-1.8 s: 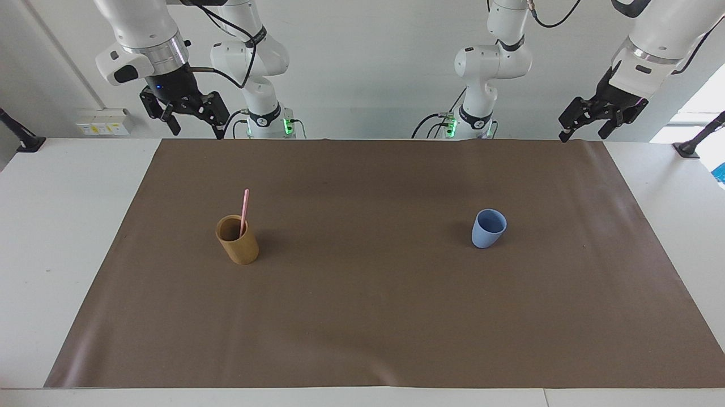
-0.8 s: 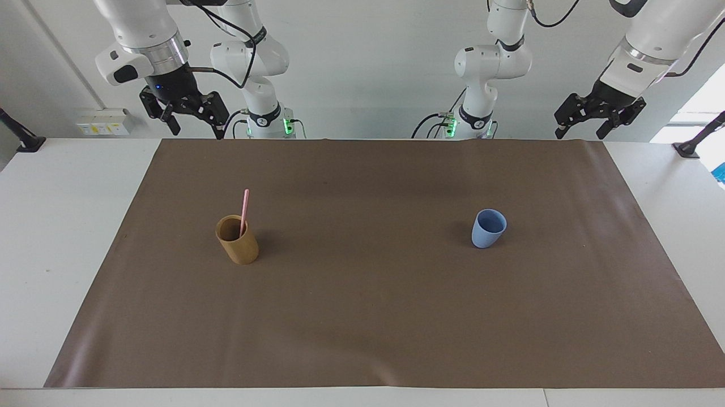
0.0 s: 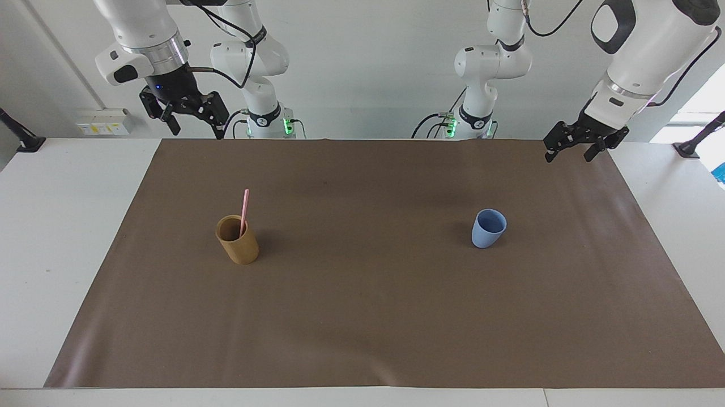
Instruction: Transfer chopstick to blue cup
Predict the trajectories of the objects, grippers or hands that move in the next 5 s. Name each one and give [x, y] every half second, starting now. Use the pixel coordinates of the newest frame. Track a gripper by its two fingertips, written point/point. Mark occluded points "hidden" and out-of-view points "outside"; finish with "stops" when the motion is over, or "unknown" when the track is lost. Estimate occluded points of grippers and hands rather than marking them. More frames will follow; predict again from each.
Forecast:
blue cup: [488, 228] [488, 228] [488, 228] [488, 228] [488, 228] [488, 226] [431, 216] [393, 215] [381, 222] stops
robot's left gripper: [549, 163]/[585, 162] [521, 183]/[555, 182] [498, 202]/[529, 201] [489, 219]/[519, 217] [498, 223]/[507, 222] [504, 222]/[506, 222] [440, 206]/[441, 206] [402, 213]/[403, 213] [393, 215]/[394, 215] [393, 219]/[394, 219] [387, 218]/[408, 217]
robot's right gripper: [179, 132]/[219, 136] [179, 132]/[219, 136] [179, 132]/[219, 136] [179, 132]/[219, 136] [179, 132]/[219, 136] [179, 132]/[219, 136] [179, 132]/[219, 136] [179, 132]/[219, 136] [179, 132]/[219, 137] [180, 142]/[220, 146] [193, 160]/[232, 164]

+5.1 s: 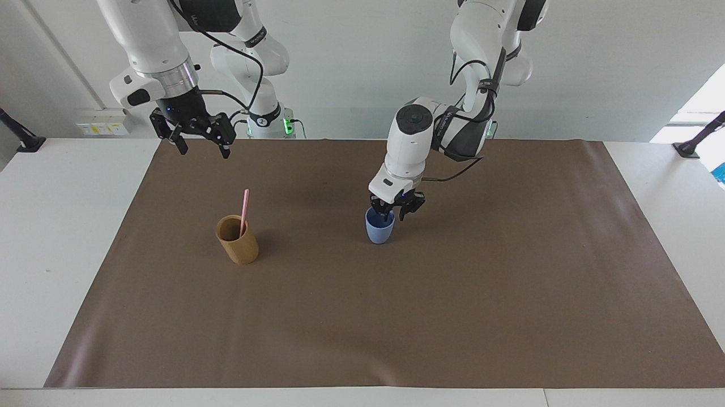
pink chopstick: [242, 223] [242, 223] [242, 223] [242, 223] [241, 219] [230, 205] [236, 187] [257, 183] [340, 176] [364, 180] [381, 188]
robot's left gripper: [390, 216]/[414, 215] [455, 189]/[490, 187] [527, 186]/[564, 187] [558, 152]/[599, 154] [558, 139]/[599, 142] [560, 122]/[600, 125] stops
robot's right gripper: [197, 164]/[236, 167] [220, 182]/[258, 184] [231, 193]/[256, 194] [241, 196]/[249, 196] [236, 194]/[240, 194] [222, 173]/[226, 173] [225, 151]/[229, 151] [271, 141]/[274, 141] [332, 141]/[335, 142] [378, 152]/[381, 152] [380, 156]/[384, 157]

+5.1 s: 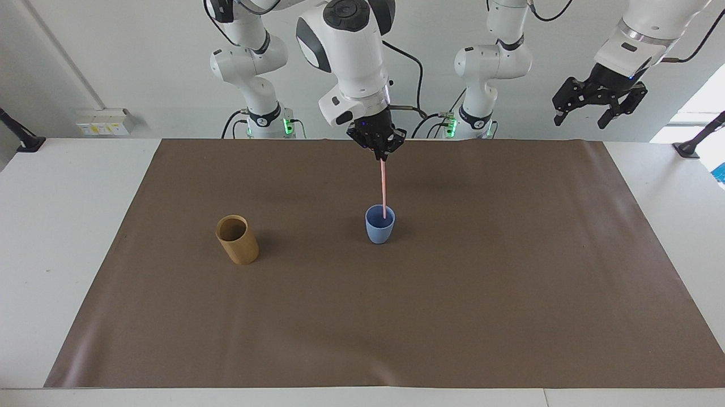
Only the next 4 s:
pink chopstick: [384, 189] [380, 202] [381, 207] [387, 206] stops
robot's right gripper: [380, 158]/[384, 159] [377, 173]/[380, 174] [378, 179]/[382, 180] [367, 174]/[390, 179] [312, 171]/[349, 174] [261, 153]/[300, 155] [234, 135]/[274, 140] [220, 137]/[260, 141] [192, 139]/[232, 143]

